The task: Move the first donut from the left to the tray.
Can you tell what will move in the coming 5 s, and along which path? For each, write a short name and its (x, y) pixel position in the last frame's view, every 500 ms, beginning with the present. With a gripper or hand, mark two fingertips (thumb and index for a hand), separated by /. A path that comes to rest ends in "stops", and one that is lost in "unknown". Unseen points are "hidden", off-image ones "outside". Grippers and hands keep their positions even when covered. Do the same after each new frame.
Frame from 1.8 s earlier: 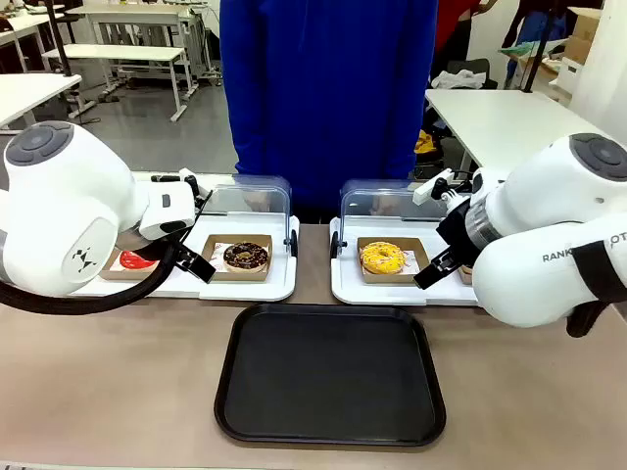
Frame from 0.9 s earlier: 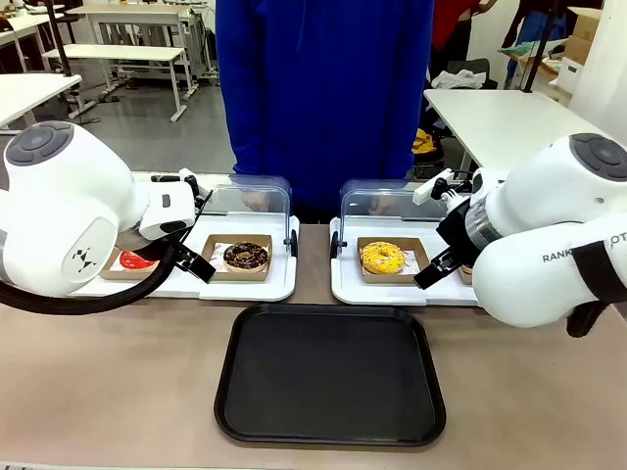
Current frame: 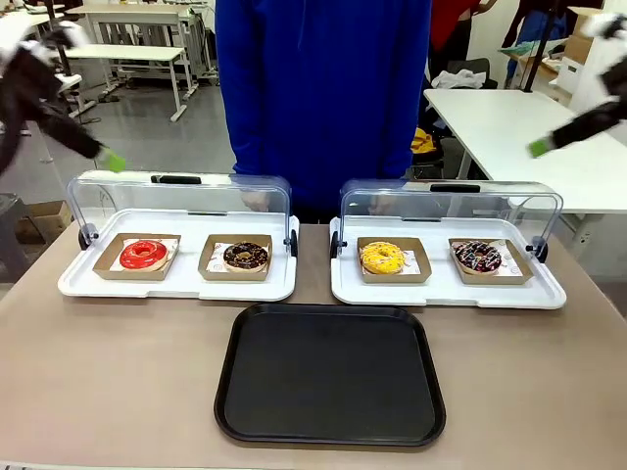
robot's left gripper: (125, 170)/(109, 155) (28, 173)/(36, 154) outside/(10, 159) stops
robot's right gripper: (555, 143)/(524, 154) outside outside outside stops

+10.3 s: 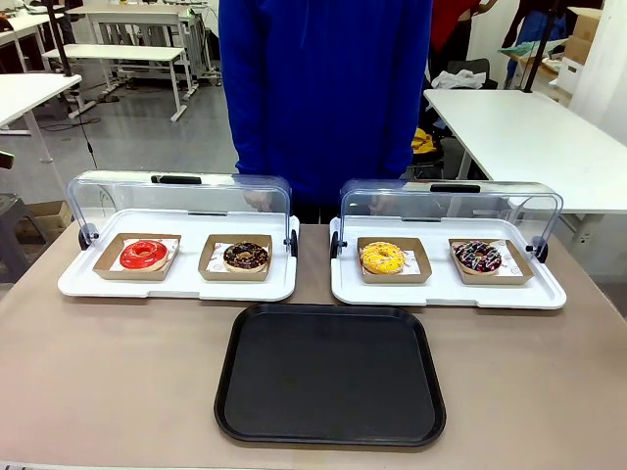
hand on the left: (269, 210)/(262, 214) (268, 207)/(262, 213) (266, 205)/(263, 212) (241, 189)/(240, 199) (142, 133)/(139, 158) (126, 151)/(120, 178) (128, 152)/(122, 178) stops
hand on the right: (370, 211)/(377, 215) (371, 211)/(378, 215) (371, 211)/(378, 215) (371, 210)/(378, 215) (368, 210)/(375, 215) (364, 209)/(370, 215) (350, 207)/(356, 213) (348, 205)/(354, 211) (358, 207)/(365, 213) (369, 209)/(376, 215) (372, 210)/(379, 215)
robot's left gripper: outside/(9, 163) outside/(9, 163) outside/(9, 163) outside/(9, 163) outside/(9, 163) outside/(9, 163) outside/(9, 163) outside/(9, 163) (8, 185)/(27, 161) (49, 212)/(73, 187) (77, 257)/(95, 225)

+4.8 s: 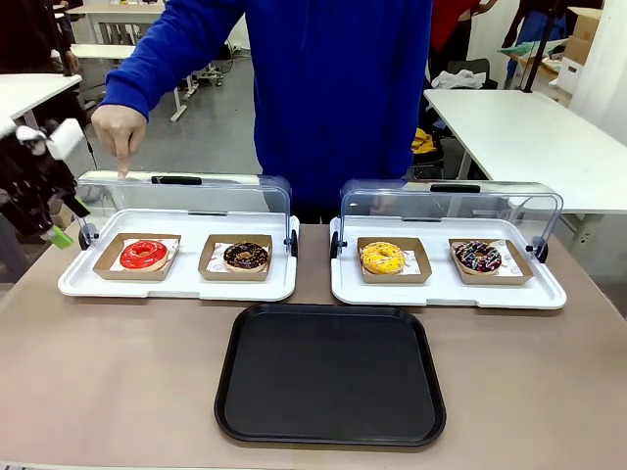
hand on the left: (132, 151)/(122, 178) (132, 151)/(122, 178) (132, 152)/(122, 178) (131, 152)/(122, 178) (131, 152)/(122, 178) (131, 152)/(122, 178) (132, 152)/(123, 178) (132, 152)/(123, 178) (132, 152)/(123, 178) (198, 160)/(196, 181) (258, 193)/(256, 203)
robot's left gripper: (64, 242)/(85, 213) (87, 268)/(102, 234) (92, 276)/(107, 243) (93, 277)/(108, 245) (98, 279)/(114, 248) (97, 282)/(113, 251) (103, 283)/(115, 259) (105, 280)/(113, 266) (107, 275)/(108, 272) stops

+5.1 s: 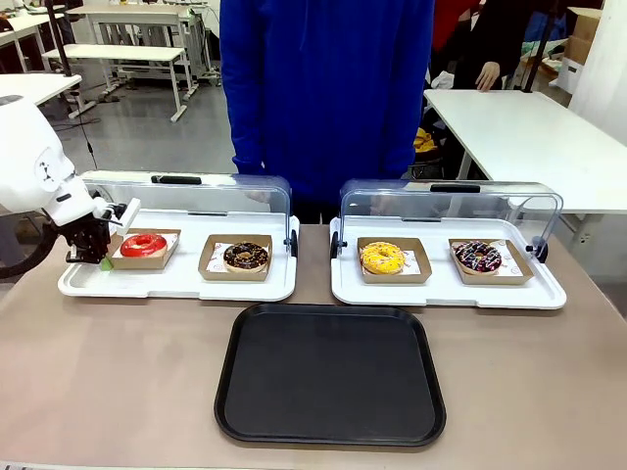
red glazed donut in cardboard box: (143, 249) (156, 222) (215, 242) (247, 254) (267, 270) (325, 313) (334, 339) (327, 353) (326, 357) stops
robot's left gripper: (107, 269)/(107, 268) (121, 246)/(122, 245) (170, 270)/(171, 269) (210, 282)/(210, 281) (219, 284)/(220, 283) (293, 343)/(293, 342) (301, 374)/(301, 373) (292, 389)/(292, 388) (293, 402)/(295, 387) (292, 411)/(298, 365) (287, 389)/(293, 334)

